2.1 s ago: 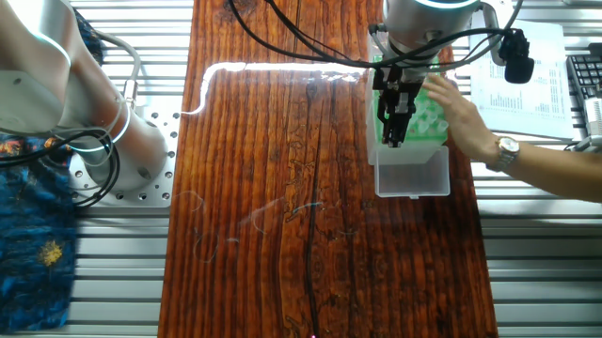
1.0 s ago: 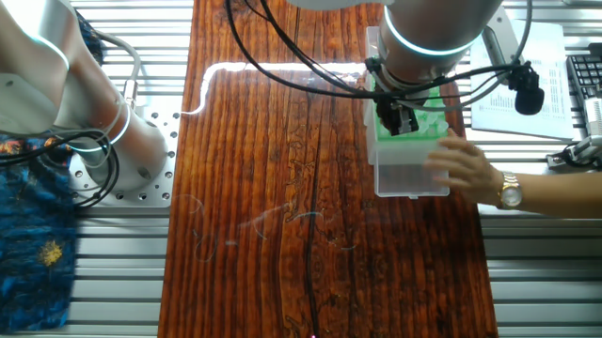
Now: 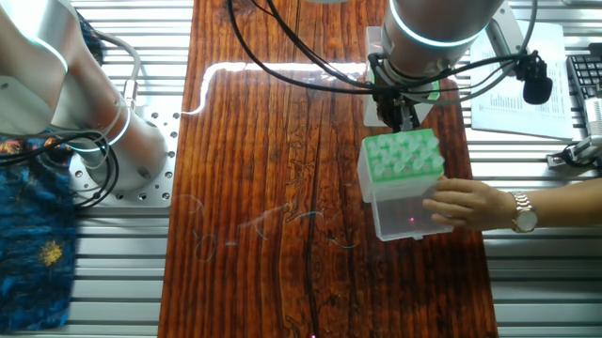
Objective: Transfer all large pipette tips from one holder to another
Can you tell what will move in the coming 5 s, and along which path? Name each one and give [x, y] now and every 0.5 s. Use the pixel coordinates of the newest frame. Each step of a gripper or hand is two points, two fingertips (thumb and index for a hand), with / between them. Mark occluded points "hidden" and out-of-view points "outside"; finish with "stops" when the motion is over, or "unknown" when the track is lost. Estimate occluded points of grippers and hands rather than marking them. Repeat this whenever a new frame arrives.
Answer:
clear box with green perforated rack: [401, 78] [401, 78] [401, 78] [400, 81] [398, 87] [396, 93] [396, 94] [396, 96] stops
human hand with wristwatch: [442, 177]/[435, 185] [453, 160]/[443, 166] [467, 139]/[453, 142] [462, 123]/[449, 128] [450, 105]/[438, 113] [438, 86]/[426, 98] [434, 88]/[421, 101] [432, 94]/[418, 107] [431, 96]/[417, 110] [432, 101]/[419, 113] [438, 125]/[428, 128]

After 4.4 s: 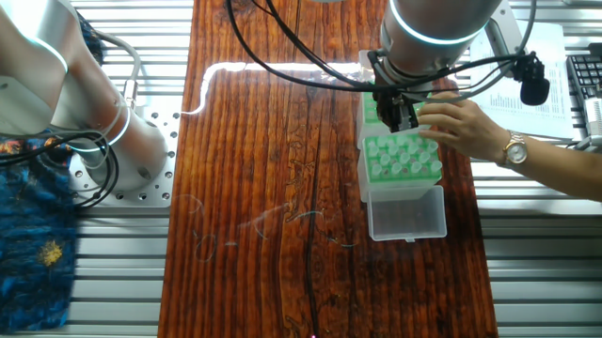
human hand with wristwatch: [431, 96]/[418, 110] [437, 121]/[426, 125] [443, 145]/[435, 140] [442, 157]/[437, 150] [479, 164]/[472, 158] [557, 169]/[546, 174] outside outside outside outside outside

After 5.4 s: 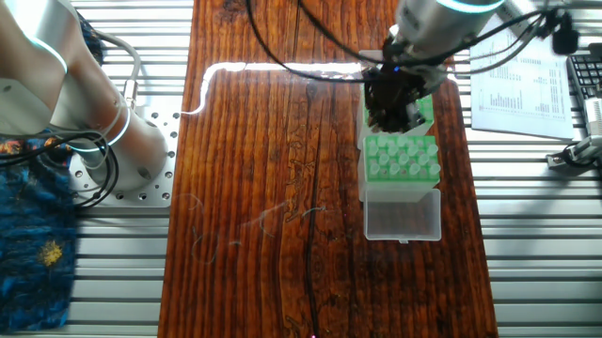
gripper: [372, 124]/[377, 131] [370, 132]/[373, 135] [377, 128]/[384, 136] [376, 130]/[384, 137] [378, 131]/[387, 138] [379, 132]/[388, 139] [376, 133]/[384, 139] [374, 134]/[383, 140] [377, 135]/[381, 138] [378, 134]/[382, 137] [384, 133]/[388, 136]

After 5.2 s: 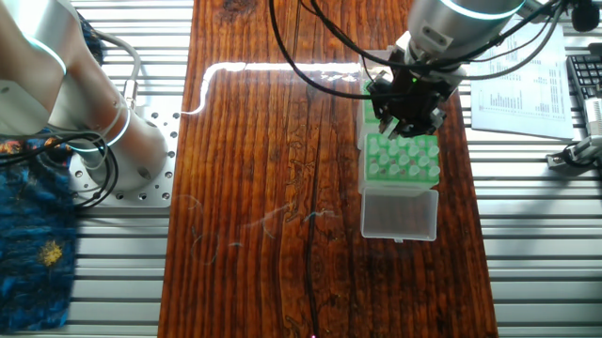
large translucent pipette tip: [382, 141] [382, 140] [384, 134] [385, 129] [387, 119] [389, 111] [390, 105] [392, 97] [396, 85] [396, 77] [392, 73]
gripper: [386, 131]/[390, 135] [386, 130]/[390, 133] [386, 126]/[390, 129] [386, 118]/[391, 121] [386, 109]/[391, 112] [390, 104]/[394, 107] [390, 96]/[395, 100] [395, 86]/[400, 89] [400, 66]/[406, 70] [400, 55]/[405, 58] [398, 48]/[403, 52]

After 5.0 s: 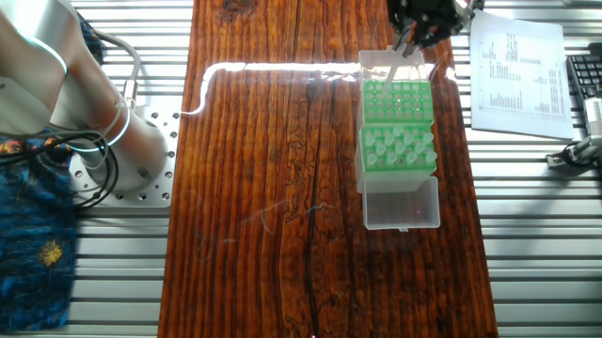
large translucent pipette tip: [392, 73] [390, 75] [384, 77] [374, 80] stops
gripper: [398, 48]/[403, 52] [397, 49]/[402, 52] [387, 56]/[391, 59] [377, 60]/[382, 64] [374, 62]/[378, 66] [375, 62]/[379, 65] [374, 62]/[379, 66] [375, 62]/[379, 65] [374, 62]/[379, 66] [375, 61]/[380, 64] [377, 51]/[382, 54]

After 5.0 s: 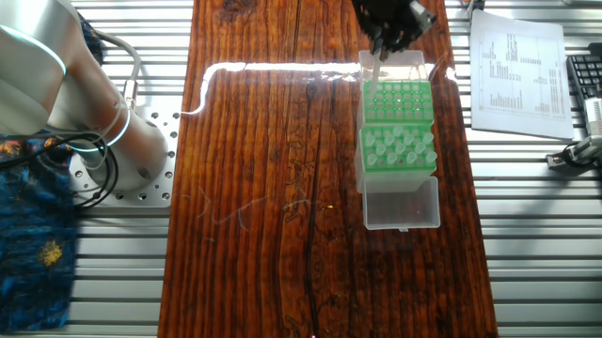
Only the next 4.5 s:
large translucent pipette tip: [375, 76] [378, 78] [380, 81] [379, 83] [376, 86] [374, 89] [371, 109] [370, 119] stops
gripper: [377, 51]/[382, 54] [378, 54]/[383, 57] [383, 56]/[387, 59] [378, 62]/[383, 64] [378, 61]/[383, 64] [374, 67]/[379, 70] [373, 68]/[378, 71] [370, 67]/[379, 73] [381, 82]/[391, 88] [397, 106]/[408, 110]

